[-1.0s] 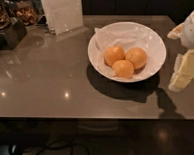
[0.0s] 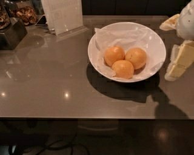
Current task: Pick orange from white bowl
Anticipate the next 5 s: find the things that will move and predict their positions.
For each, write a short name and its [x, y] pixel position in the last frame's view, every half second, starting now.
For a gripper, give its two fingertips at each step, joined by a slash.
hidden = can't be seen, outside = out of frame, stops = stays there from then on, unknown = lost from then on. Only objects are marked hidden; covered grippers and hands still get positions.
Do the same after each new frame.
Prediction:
robot gripper: [160, 28]/[168, 78] [158, 26]/[166, 74] [155, 24]/[164, 69] [152, 23]/[161, 66] [148, 25]/[157, 65] [145, 28]/[153, 64] [141, 33]/[149, 66] [137, 38]/[145, 67] [135, 40]/[143, 70] [132, 43]/[141, 71] [130, 45]/[140, 72]

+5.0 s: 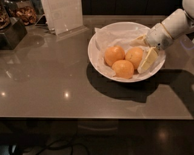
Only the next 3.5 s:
pale speckled orange: [136, 58] [135, 58] [135, 58] [134, 58] [134, 59] [135, 58] [140, 52] [143, 46]
orange: [115, 56] [115, 56] [115, 56] [114, 55] [114, 55] [115, 55] [121, 56] [125, 56]
robot gripper: [130, 45]/[140, 72] [129, 47]/[138, 71] [128, 50]/[135, 71] [127, 52]/[134, 71] [128, 53]/[133, 70] [130, 52]/[134, 69] [135, 44]/[138, 62] [138, 37]/[140, 58]

